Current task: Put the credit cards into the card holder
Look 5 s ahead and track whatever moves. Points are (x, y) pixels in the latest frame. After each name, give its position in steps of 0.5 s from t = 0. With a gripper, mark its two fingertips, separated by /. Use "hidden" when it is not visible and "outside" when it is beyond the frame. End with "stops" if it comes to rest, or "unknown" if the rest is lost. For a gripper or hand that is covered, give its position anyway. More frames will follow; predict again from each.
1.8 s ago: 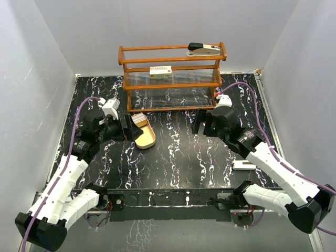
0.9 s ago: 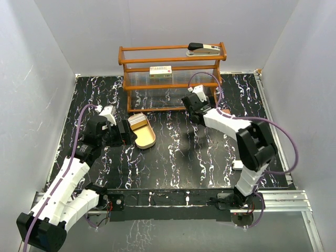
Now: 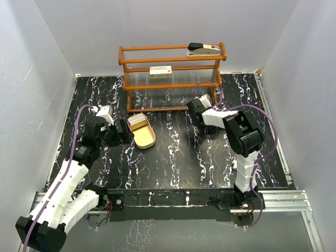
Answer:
pink leather card holder: hidden hidden (214, 124) (186, 130) (165, 135) (157, 137) (154, 140) (153, 147) (152, 150) (151, 153) (152, 153)
robot's left gripper: (115, 137)/(133, 134) (117, 136)/(135, 134) (124, 137)/(140, 136) (138, 140)/(149, 137) (147, 139)/(151, 132) (151, 135)/(149, 128) (150, 133)/(150, 132) (147, 145)/(148, 144) stops
robot's right gripper: (218, 123)/(225, 120) (222, 123)/(223, 123) (210, 124)/(211, 124) (184, 136)/(185, 135) (171, 139)/(172, 139) (163, 141)/(164, 141) (165, 141)/(167, 141) (161, 143)/(167, 143) (151, 153)/(158, 152) (154, 152)/(159, 152) (164, 151)/(166, 150)

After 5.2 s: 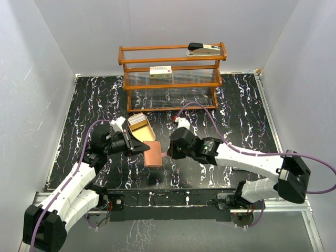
pink leather card holder: (153, 154) (165, 169) (171, 170) stops
beige oval card tray: (142, 131) (142, 131) (142, 131) (142, 131) (142, 131) (142, 131) (151, 133) (160, 135) (171, 136) (183, 136) (194, 135)
gold credit card: (139, 124) (139, 124) (139, 124) (139, 124) (139, 124) (139, 124) (148, 127) (157, 129) (169, 130) (182, 129) (193, 129)
robot's left gripper: (149, 148)/(150, 147) (146, 159)/(149, 156) (136, 161)/(144, 154) (123, 148)/(139, 141) (110, 142)/(127, 137) (110, 142)/(123, 138) (129, 147)/(135, 144) (135, 144)/(140, 142) (138, 147)/(144, 144) (140, 150)/(146, 147) (140, 153)/(148, 150)
robot's right gripper: (168, 152)/(169, 152) (178, 164)/(179, 164) (184, 168)/(186, 167) (173, 153)/(181, 152) (147, 138)/(156, 136) (152, 135)/(155, 134) (154, 136)/(157, 135) (168, 140)/(170, 139) (187, 142)/(189, 142) (199, 142)/(201, 142) (202, 143)/(207, 144)

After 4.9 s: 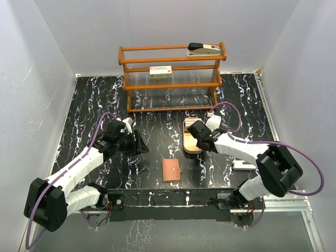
pink leather card holder: (171, 170) (171, 170) (171, 170) (171, 170) (171, 170) (170, 169) (169, 167) (172, 167) (176, 168) (180, 167) (183, 166)
robot's left gripper: (141, 153)/(148, 150) (139, 153)/(149, 151) (145, 159)/(154, 156) (148, 162)/(157, 159) (149, 162)/(159, 159) (150, 163)/(160, 160) (150, 163)/(161, 159) (151, 164)/(161, 161) (154, 168)/(164, 164) (162, 169)/(168, 166) (169, 167)/(172, 164)
robot's right gripper: (203, 143)/(207, 144) (196, 140)/(203, 142) (183, 160)/(190, 161) (179, 164)/(185, 165) (181, 166)/(186, 166) (180, 163)/(182, 163) (174, 159)/(175, 159) (192, 166)/(193, 166) (199, 169)/(201, 169) stops

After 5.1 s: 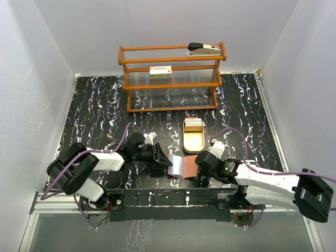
pink leather card holder: (183, 166) (181, 164) (177, 165) (175, 167) (175, 167) (175, 166) (174, 166) stops
robot's left gripper: (169, 167)/(172, 165) (168, 165)/(169, 164) (164, 166)/(165, 166) (160, 168)/(161, 168) (163, 166)/(167, 165) (166, 165)/(166, 165) (164, 164)/(165, 164) stops
robot's right gripper: (200, 168)/(201, 169) (196, 167)/(201, 169) (180, 160)/(186, 161) (177, 165)/(182, 166) (182, 170)/(184, 170) (182, 170)/(184, 170) (173, 164)/(182, 165) (167, 169)/(179, 170) (165, 169)/(178, 170) stops

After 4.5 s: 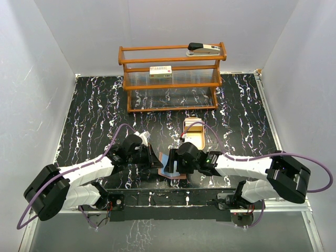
robot's right gripper: (165, 170)/(177, 170) (164, 170)/(177, 170) (166, 170)/(177, 170) (170, 169)/(181, 170) (175, 163)/(185, 164) (164, 168)/(174, 168) (168, 168)/(176, 168) (182, 166)/(191, 167) (171, 161)/(177, 161) (171, 166)/(176, 165) (168, 158)/(174, 156)

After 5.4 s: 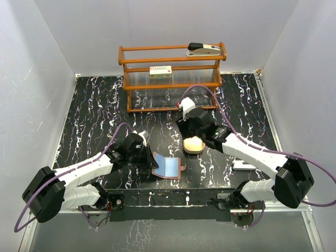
beige oval card tray: (194, 135) (194, 135) (194, 135) (194, 135) (193, 132) (193, 128) stops
gold credit card: hidden (193, 129) hidden hidden hidden hidden hidden hidden (182, 146) (180, 153) (179, 159)
robot's right gripper: (179, 130)/(187, 125) (192, 126)/(200, 113) (191, 132)/(196, 116) (192, 131)/(198, 115) (193, 124)/(198, 112) (196, 119)/(197, 116) (196, 118)/(197, 117) (189, 110)/(190, 109) (183, 141)/(184, 141) (177, 158)/(178, 158) (178, 165)/(179, 165)

